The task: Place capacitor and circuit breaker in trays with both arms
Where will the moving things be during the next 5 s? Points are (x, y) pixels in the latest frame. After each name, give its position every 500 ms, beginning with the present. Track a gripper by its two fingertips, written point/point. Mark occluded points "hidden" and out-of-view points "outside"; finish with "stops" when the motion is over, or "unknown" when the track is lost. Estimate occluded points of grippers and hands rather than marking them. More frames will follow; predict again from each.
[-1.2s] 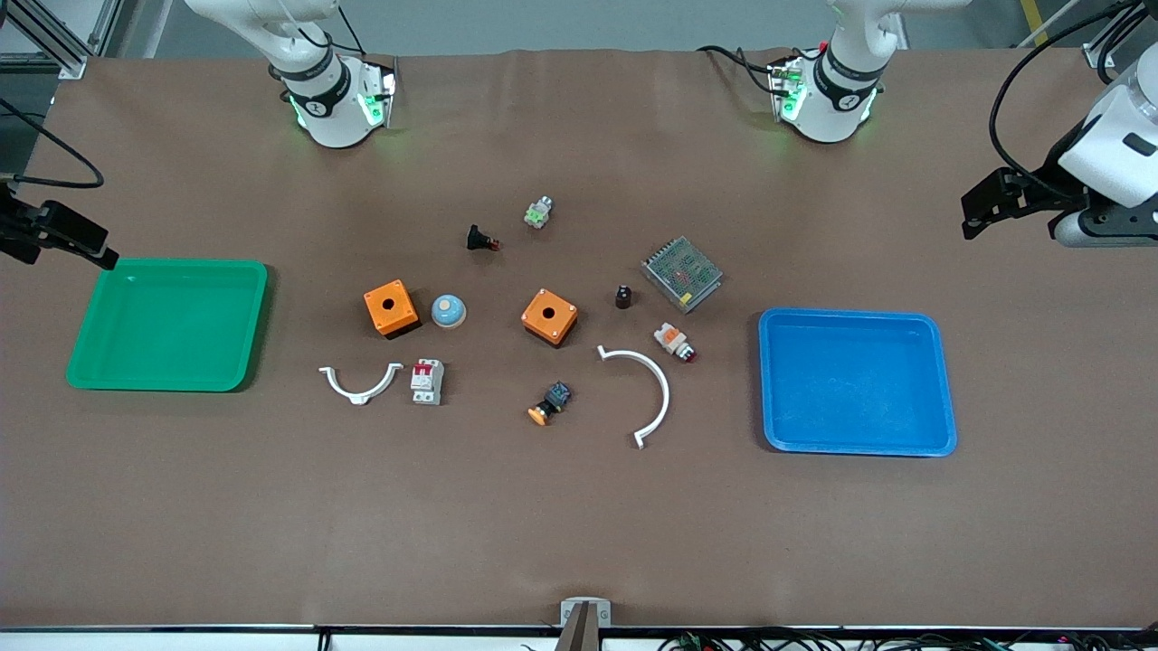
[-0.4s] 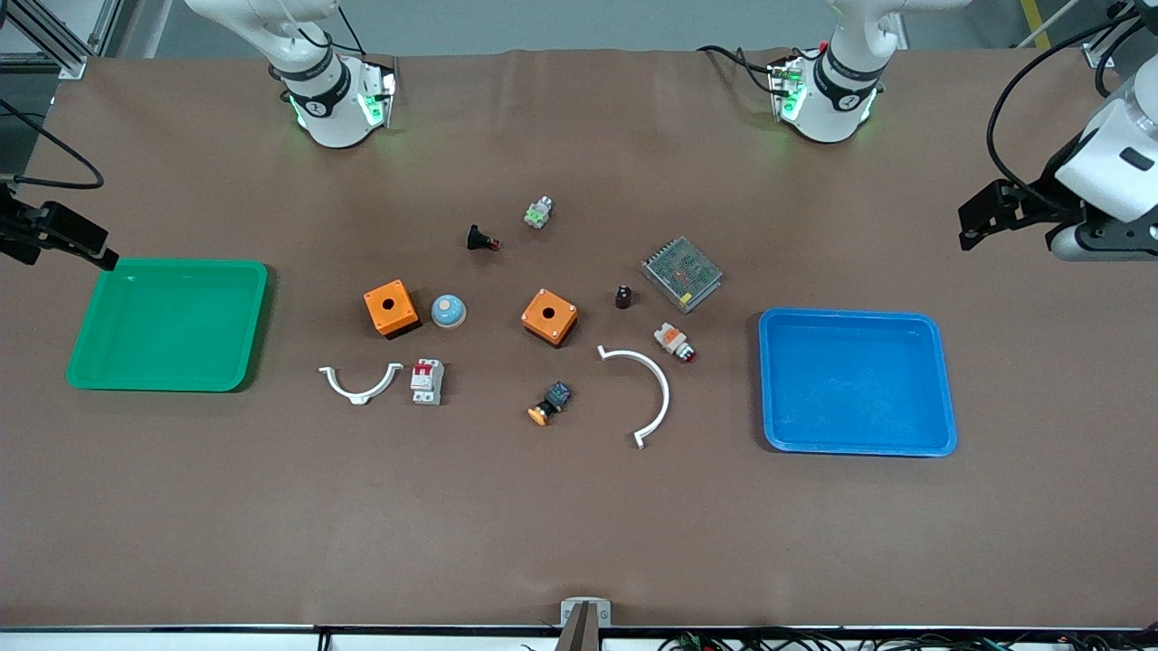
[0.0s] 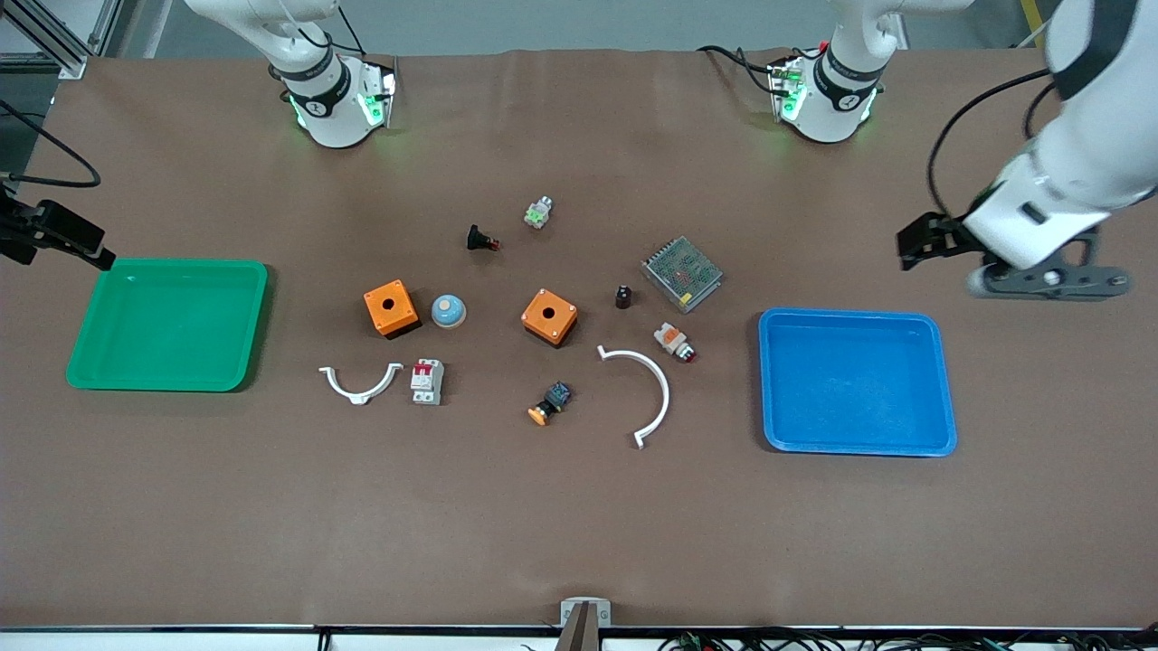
small black capacitor: (622, 297) (622, 297) (622, 297) hidden hidden hidden hidden hidden hidden (845, 376) (846, 374)
white and red circuit breaker: (427, 382) (427, 382) (427, 382) (427, 382) (427, 382) (427, 382) (427, 382) (427, 382) (416, 382) (399, 382) (288, 356)
robot's left gripper: (905, 264)/(979, 266) (753, 287)/(817, 280) (678, 300)/(731, 290) (625, 299)/(666, 289) (607, 301)/(639, 292) (615, 300)/(630, 295) (633, 309)/(650, 303) (769, 345)/(787, 339) (838, 368)/(855, 362) (834, 378)/(854, 372) (852, 394)/(902, 383)
robot's right gripper: (35, 258)/(108, 263) (30, 257)/(104, 263) (54, 274)/(125, 279) (145, 301)/(211, 300) (299, 320)/(360, 320) (383, 351)/(435, 350) (393, 364)/(441, 364) (397, 370)/(444, 371) (405, 373)/(439, 374) (403, 380)/(423, 381) (274, 345)/(297, 349)

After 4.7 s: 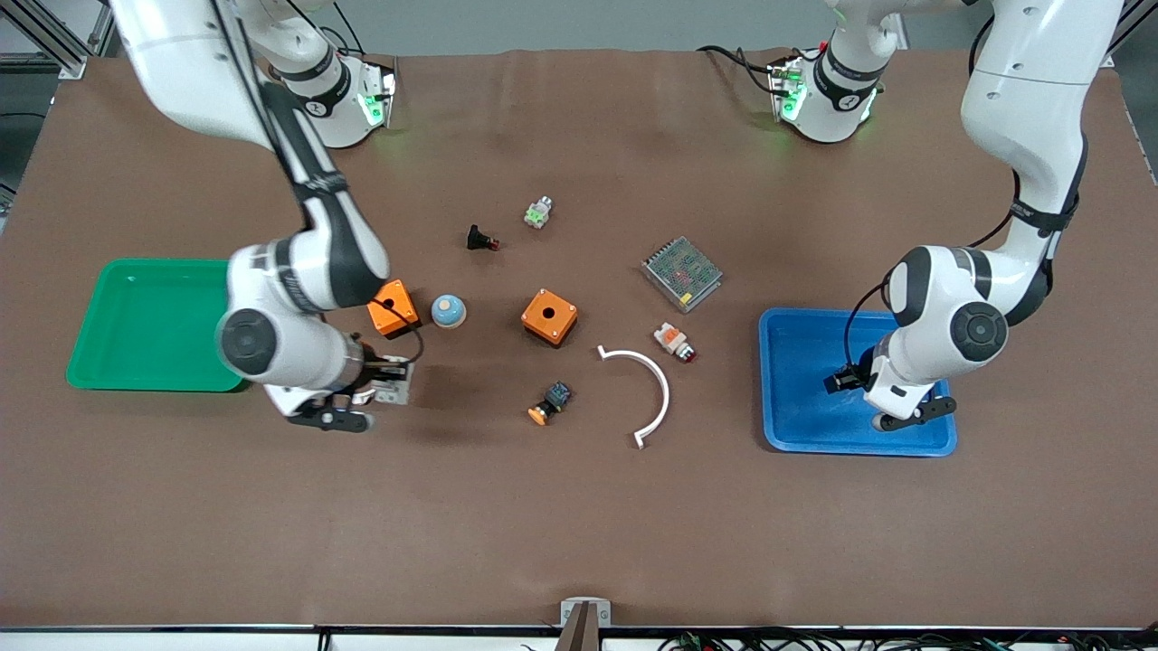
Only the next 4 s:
white and red circuit breaker: (393, 382) (231, 342) (169, 329) (128, 319) (149, 320) stops
robot's left gripper: (833, 386)/(862, 377) (887, 375)/(944, 367) (951, 319)/(1022, 314) (957, 284)/(1031, 279) (954, 268)/(1029, 264) (944, 245)/(1021, 242) (915, 229)/(990, 224) (943, 220)/(1020, 217) (954, 215)/(1033, 215)
robot's right gripper: (380, 372)/(401, 375) (210, 333)/(234, 336) (103, 308)/(126, 309) (111, 312)/(132, 311) (141, 312)/(160, 312) (136, 313)/(164, 313) (87, 319)/(142, 318) (92, 290)/(158, 290) (81, 263)/(150, 265)

